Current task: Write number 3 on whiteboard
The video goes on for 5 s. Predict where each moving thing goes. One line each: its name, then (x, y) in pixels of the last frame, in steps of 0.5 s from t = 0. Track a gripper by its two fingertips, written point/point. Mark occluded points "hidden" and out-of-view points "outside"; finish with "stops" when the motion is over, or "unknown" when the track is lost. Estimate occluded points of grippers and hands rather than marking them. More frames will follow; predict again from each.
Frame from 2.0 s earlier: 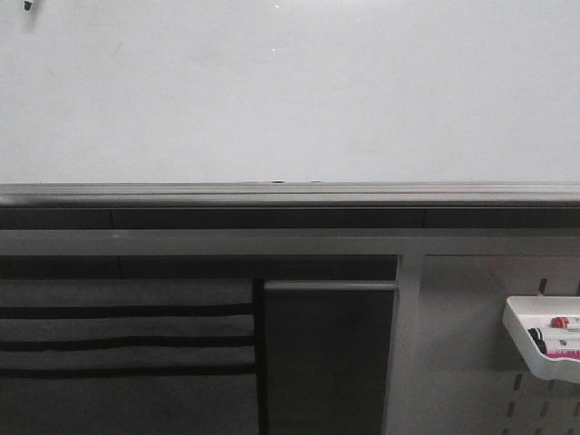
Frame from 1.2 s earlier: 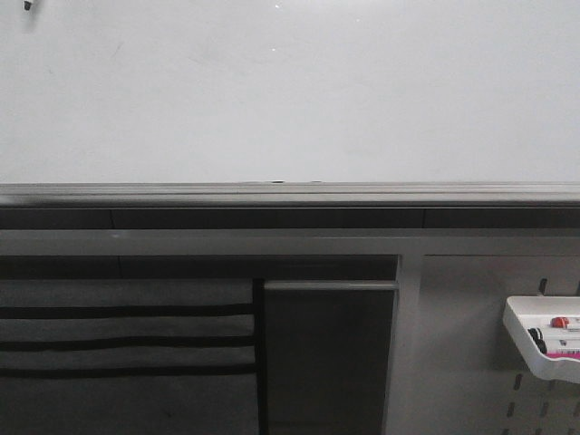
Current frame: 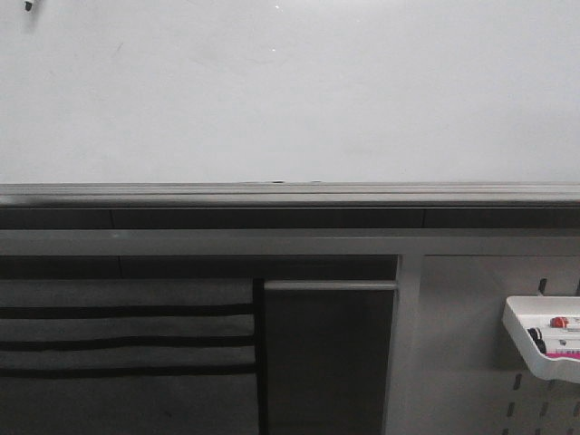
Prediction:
black marker with taped red magnet: (29, 4) (29, 4) (29, 4) (29, 4) (29, 4) (29, 4) (29, 4) (30, 3) (31, 3) (16, 0) hidden

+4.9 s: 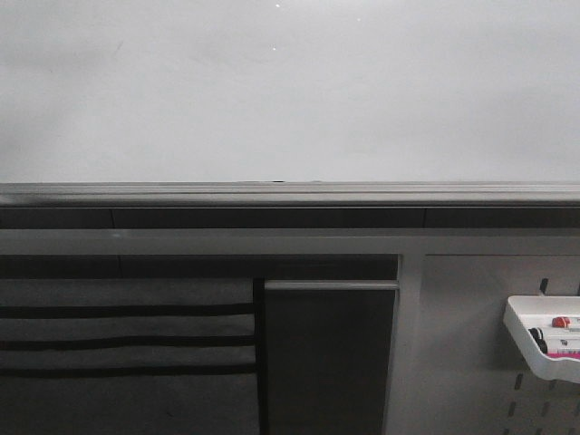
black marker with taped red magnet: hidden (72, 4) (86, 6) (100, 8) (103, 10) (105, 12) hidden (521, 0) hidden (333, 24) (359, 47)
left gripper: outside (45, 14)/(36, 2) (54, 25)/(45, 11) (63, 36)/(53, 20) (64, 43)/(53, 26) (66, 44)/(55, 27) outside outside outside outside outside
right gripper: outside outside outside outside outside outside outside outside outside (335, 15)/(360, 23) (360, 37)/(384, 45)

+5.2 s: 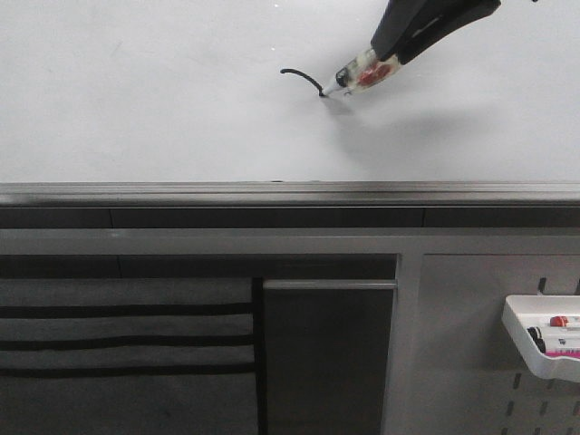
black marker with taped red magnet: (375, 63) (375, 114) (302, 63) (300, 0) (310, 0) (299, 1) (274, 1) (254, 0) (256, 0) (231, 6) (99, 33)
left gripper: outside outside outside outside (208, 7)/(193, 0) (234, 4)/(219, 0) (246, 3)/(230, 0) (253, 3)/(235, 0) (251, 3)/(234, 0) (225, 13)/(208, 8) (96, 64)/(82, 48)
right gripper: (377, 52)/(401, 60) (375, 104)/(399, 111) (304, 98)/(329, 103) outside outside outside outside outside outside outside outside

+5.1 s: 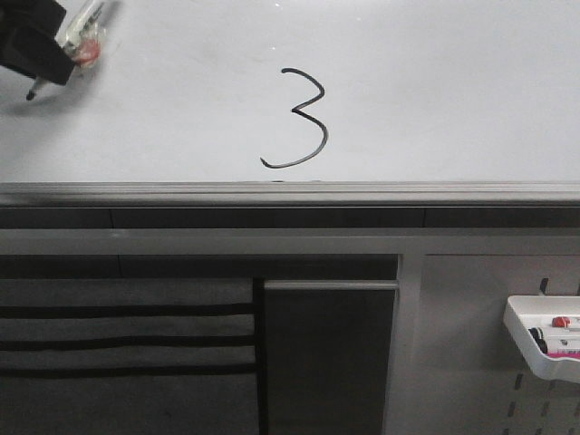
black marker with taped red magnet: (72, 39) (71, 57) (68, 52) (66, 49) (72, 60) (67, 65) (61, 71) (57, 75) stops
left gripper: (71, 74)/(56, 56) (79, 96)/(62, 80) (76, 92)/(59, 75) (75, 89)/(57, 73) (82, 100)/(63, 82) (76, 104)/(56, 88) (70, 107)/(49, 93) (63, 97)/(37, 90) outside outside outside

